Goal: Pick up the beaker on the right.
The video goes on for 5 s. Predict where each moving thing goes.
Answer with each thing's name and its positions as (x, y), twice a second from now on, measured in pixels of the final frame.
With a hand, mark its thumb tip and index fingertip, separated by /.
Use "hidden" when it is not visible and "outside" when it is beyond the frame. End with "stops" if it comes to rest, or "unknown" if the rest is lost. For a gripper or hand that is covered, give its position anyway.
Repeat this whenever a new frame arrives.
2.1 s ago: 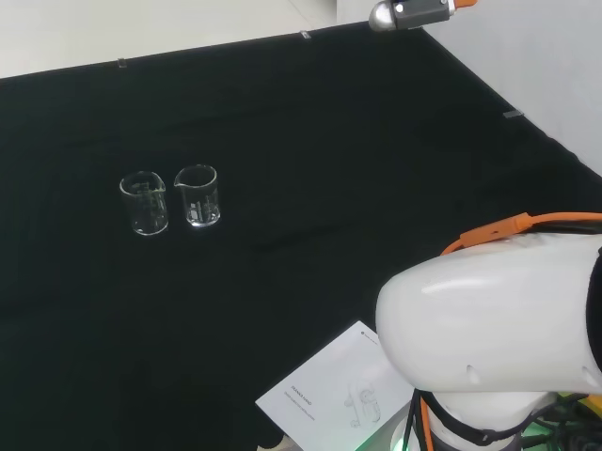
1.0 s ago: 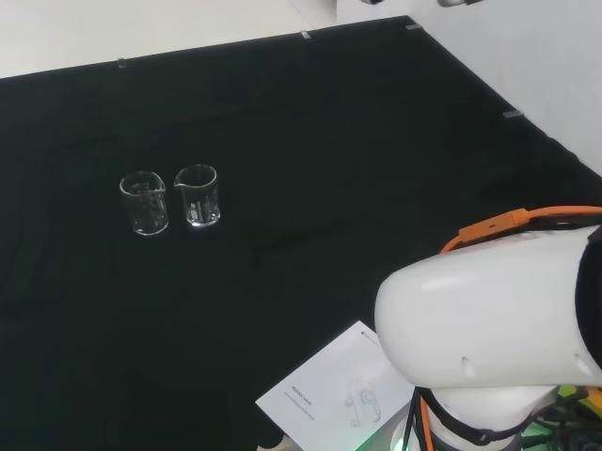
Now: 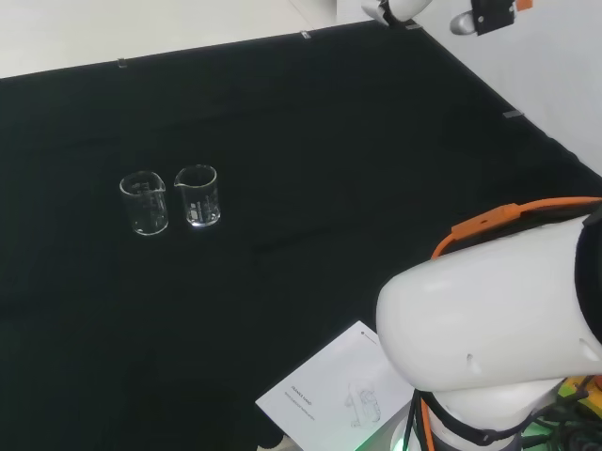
five-fingered robot hand: (363, 6)/(388, 0) (339, 25)/(362, 0) (332, 35)/(353, 0) (326, 46)/(344, 0) (321, 55)/(337, 0) (311, 67)/(324, 1) (306, 82)/(317, 15) (289, 86)/(301, 14) (283, 99)/(297, 30) (274, 110)/(288, 45) (263, 128)/(270, 62)

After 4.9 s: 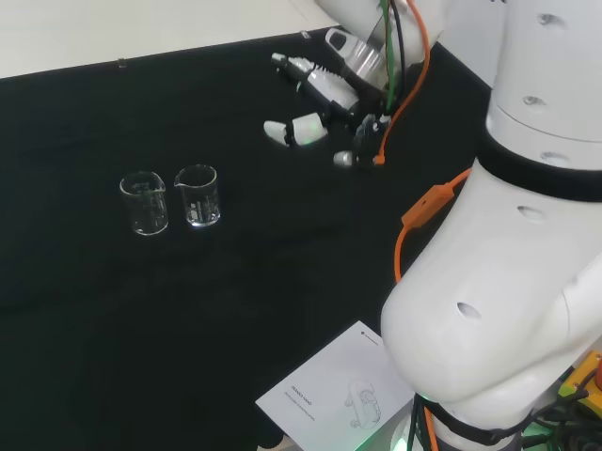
five-fingered robot hand: (265, 125)/(273, 58) (256, 141)/(260, 77) (248, 153)/(250, 93) (245, 155)/(247, 96) (242, 156)/(244, 99) (237, 159)/(238, 104) (233, 161)/(235, 107) (233, 161)/(236, 109) (232, 163)/(235, 112) (232, 166)/(234, 117) (230, 167)/(232, 121)

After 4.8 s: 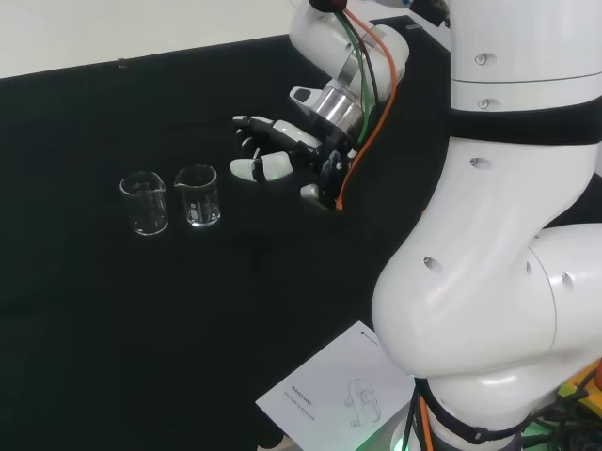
five-fingered robot hand: (231, 166)/(233, 119) (229, 167)/(229, 124) (224, 171)/(222, 130) (222, 175)/(219, 137) (224, 173)/(219, 138) (220, 174)/(215, 140) (217, 169)/(212, 135) (213, 167)/(208, 133) (209, 170)/(204, 139) stops

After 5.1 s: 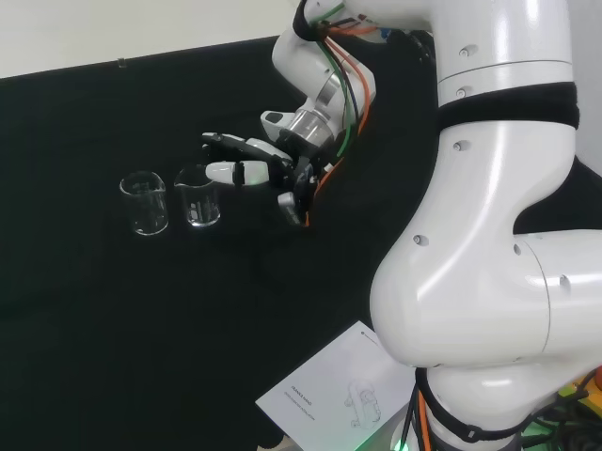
five-fingered robot hand: (207, 171)/(202, 136) (204, 172)/(198, 135) (203, 172)/(198, 135) (202, 173)/(198, 136) (199, 171)/(194, 132) (201, 170)/(196, 130) (198, 170)/(194, 125) (198, 175)/(193, 129) (197, 177)/(192, 130) (196, 180)/(191, 131) (198, 190)/(192, 140)

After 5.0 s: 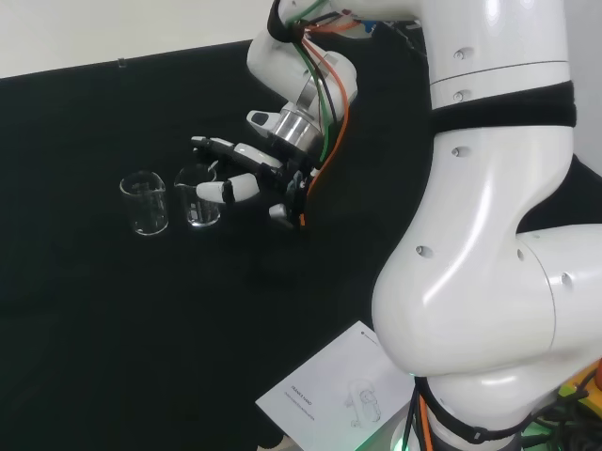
clear glass beaker: (198, 195) (198, 195) (195, 197) (195, 198) (197, 199) (199, 201) (200, 202) (201, 201) (202, 198) (203, 191) (206, 180)
five-fingered robot hand: (198, 190)/(192, 140) (191, 200)/(184, 148) (184, 204)/(178, 152) (181, 206)/(174, 156) (182, 209)/(174, 164) (183, 208)/(176, 168) (184, 205)/(179, 171) (185, 203)/(185, 177) (185, 198)/(189, 179) (184, 193)/(188, 172) (185, 184)/(189, 162)

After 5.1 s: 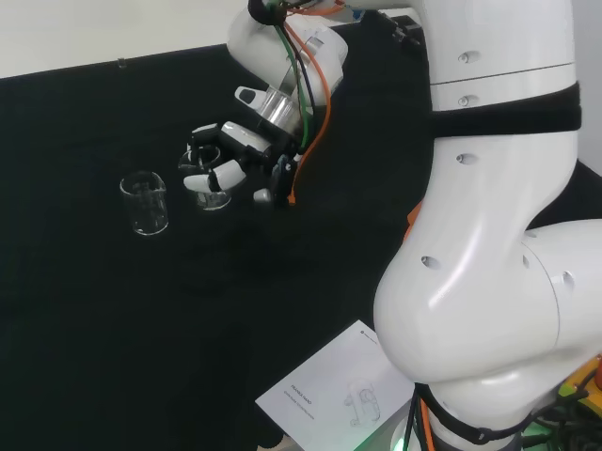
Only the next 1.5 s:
clear glass beaker: (206, 178) (210, 167) (206, 161) (200, 159)
five-fingered robot hand: (185, 181)/(189, 160) (188, 171)/(192, 148) (184, 165)/(187, 142) (178, 163)/(182, 140)

